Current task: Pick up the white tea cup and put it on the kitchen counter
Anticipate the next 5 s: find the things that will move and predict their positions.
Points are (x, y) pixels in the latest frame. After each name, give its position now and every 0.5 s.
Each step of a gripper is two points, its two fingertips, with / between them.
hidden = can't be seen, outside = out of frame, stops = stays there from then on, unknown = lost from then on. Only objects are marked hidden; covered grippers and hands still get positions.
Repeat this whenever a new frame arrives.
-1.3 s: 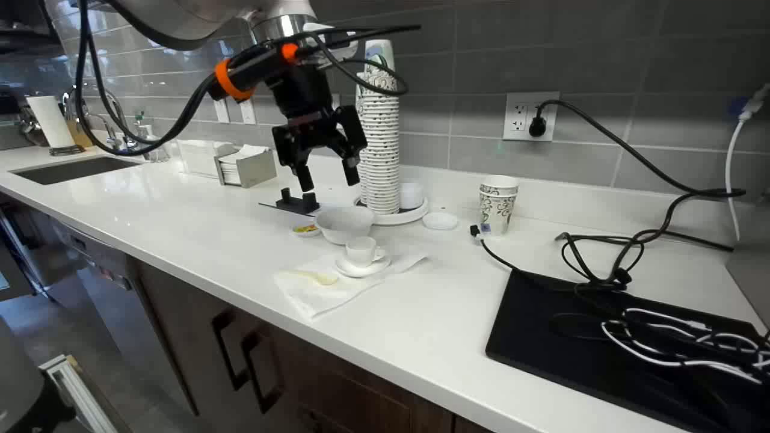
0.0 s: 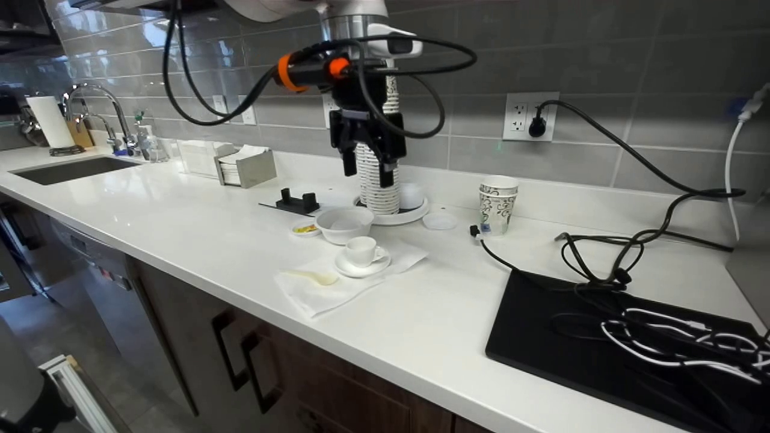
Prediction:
white tea cup: (362, 251) (362, 251) (362, 251) (362, 251) (362, 251) (362, 251) (362, 251) (362, 251) (362, 250) (361, 243) (372, 239)
gripper: (388, 185)/(354, 175) (410, 221)/(391, 201) (410, 238)/(400, 217) (412, 236)/(403, 214) (400, 248)/(396, 225) (393, 254)/(392, 232) (386, 257)/(386, 244) (381, 257)/(382, 249) (380, 257)/(381, 254) (378, 253)/(379, 250) (392, 231)/(394, 228)

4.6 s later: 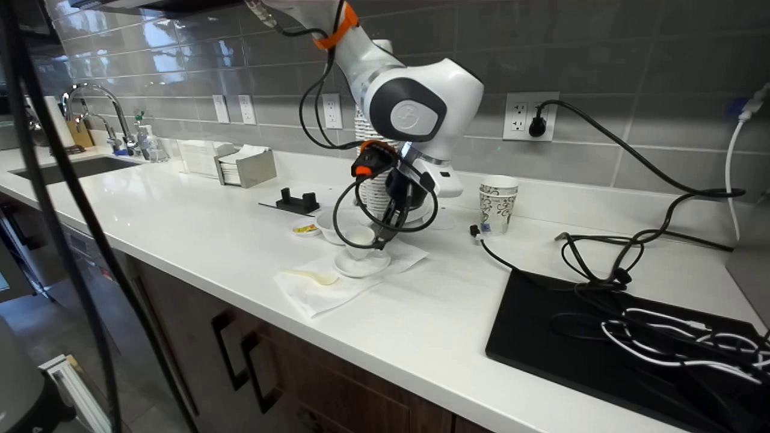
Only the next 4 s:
white tea cup: (361, 242) (375, 238) (389, 234) (400, 238) (406, 244) stops
gripper: (379, 249)/(379, 246) (395, 229)/(397, 227) (407, 235)/(409, 232) (415, 246)/(418, 244) (421, 252)/(424, 250) (422, 259)/(425, 257) (416, 260)/(431, 254) (410, 258)/(434, 245) (402, 254)/(423, 238)

